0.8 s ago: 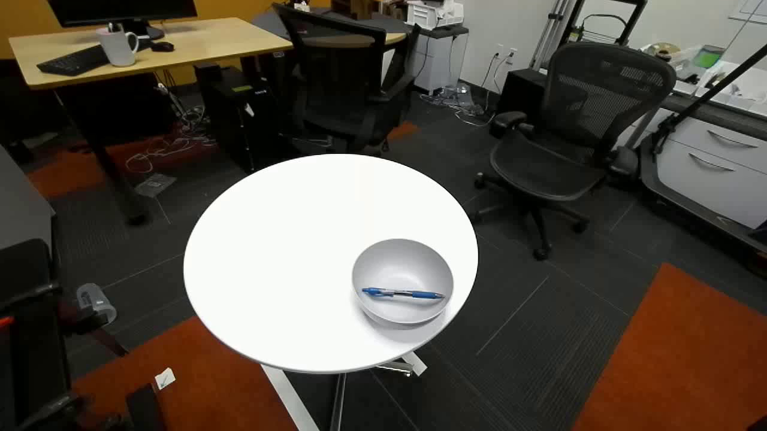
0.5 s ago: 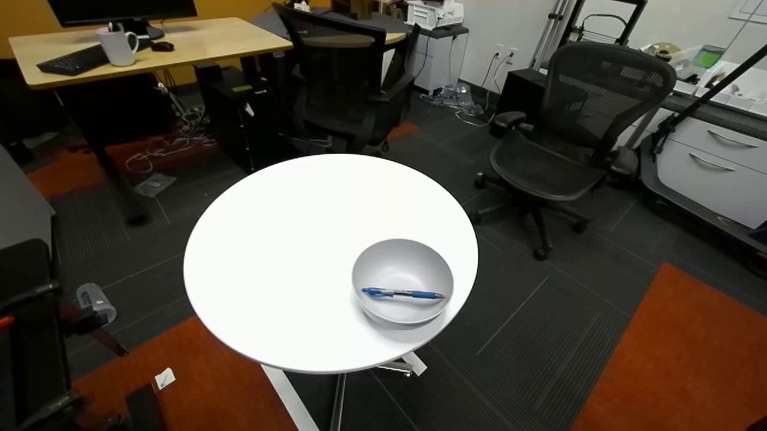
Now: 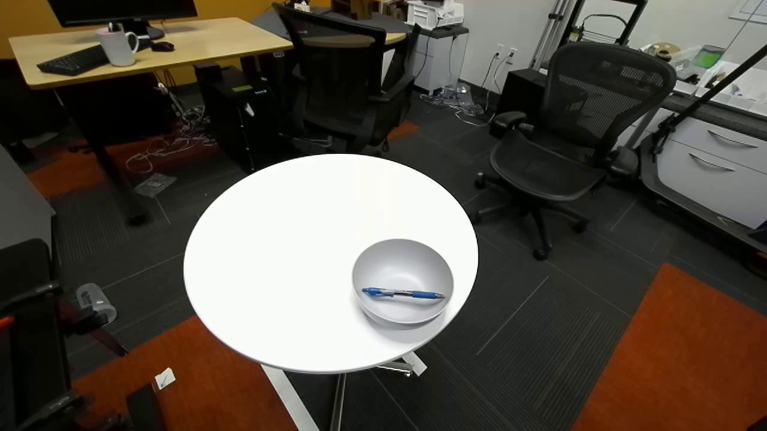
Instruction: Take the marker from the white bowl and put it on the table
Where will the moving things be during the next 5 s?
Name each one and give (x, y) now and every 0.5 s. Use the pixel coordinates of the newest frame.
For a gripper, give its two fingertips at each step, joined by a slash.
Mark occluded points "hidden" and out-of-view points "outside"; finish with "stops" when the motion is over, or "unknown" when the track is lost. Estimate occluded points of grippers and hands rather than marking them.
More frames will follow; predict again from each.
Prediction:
gripper: outside (174, 16)/outside (313, 131)/(320, 91) (360, 208)/(372, 167) (356, 233)/(371, 193) (356, 238)/(372, 198) (366, 277)/(381, 236) (389, 293)/(394, 251) (409, 299)/(410, 257) (415, 310)/(415, 269) (421, 308)/(420, 285)

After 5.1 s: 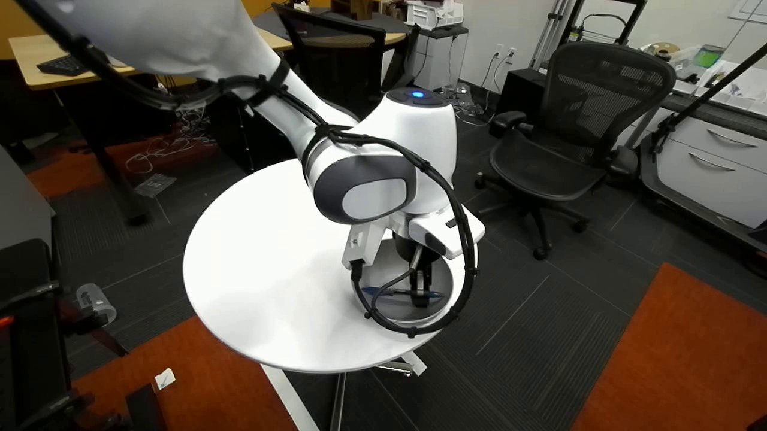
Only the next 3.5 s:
blue pen: (403, 293) (408, 274) (403, 223) (361, 180) (301, 169) (275, 177) (271, 193) (266, 209)
gripper: (422, 306)/(422, 289) (428, 292)/(428, 287) (433, 236)/(433, 230) (385, 186)/(385, 181) (320, 178)/(321, 173) (282, 185)/(284, 181) (280, 209)/(281, 205) (279, 215)/(286, 198)

